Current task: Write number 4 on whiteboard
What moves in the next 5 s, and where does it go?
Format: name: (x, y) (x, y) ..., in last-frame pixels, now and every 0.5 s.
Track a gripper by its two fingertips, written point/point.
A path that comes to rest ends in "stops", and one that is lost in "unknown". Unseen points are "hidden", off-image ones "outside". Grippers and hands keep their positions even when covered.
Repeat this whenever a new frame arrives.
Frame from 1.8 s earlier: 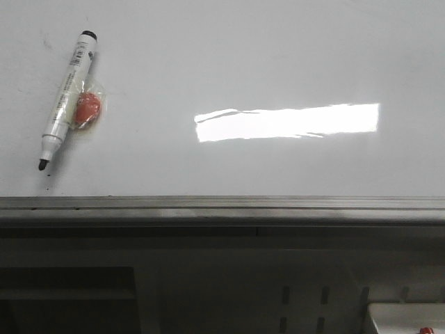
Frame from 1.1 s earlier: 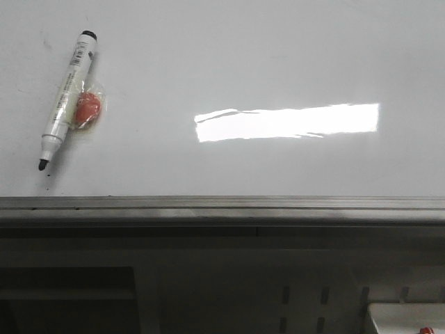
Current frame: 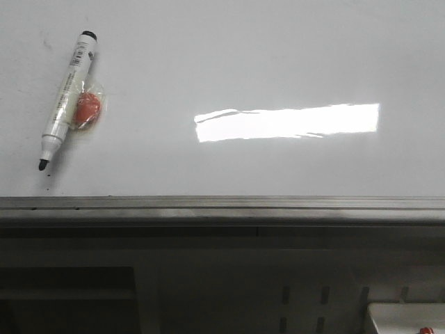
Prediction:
white marker with taped red magnet: (70, 101) (70, 101) (70, 101) (70, 101) (70, 101) (70, 101) (70, 101) (73, 100) (92, 88) (116, 71) (137, 55)
robot's left gripper: outside outside outside outside outside outside (21, 85)/(54, 84) (73, 121)/(100, 121) (92, 122)/(100, 125) (144, 80)/(148, 92) (146, 79)/(150, 92)

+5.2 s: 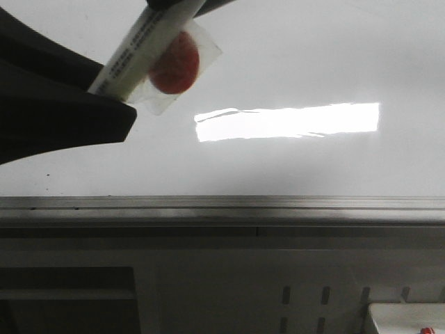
white marker with taped red magnet: (146, 49) (146, 24) (130, 7) (158, 27) (195, 56) (221, 33) (189, 33) (174, 99) (76, 46) (74, 38) (64, 66)
robot's left gripper: (146, 77)/(150, 90) (101, 55)/(118, 90) outside outside outside outside outside outside (88, 50)/(113, 81) (99, 63)/(105, 72) (63, 89)/(72, 86)
robot's right gripper: outside outside outside outside (199, 27)/(210, 29) outside outside (188, 66)/(199, 67) outside outside outside

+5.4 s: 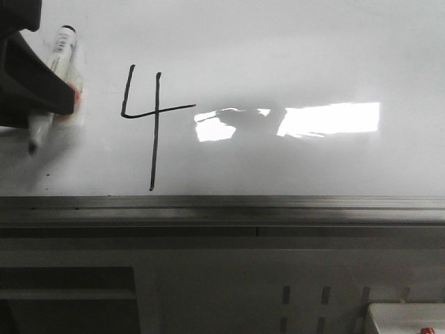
white marker with taped red magnet: (56, 89) (53, 94) (50, 100) (48, 104) stops
robot's left gripper: (64, 96)/(88, 85) outside outside outside outside outside outside stops

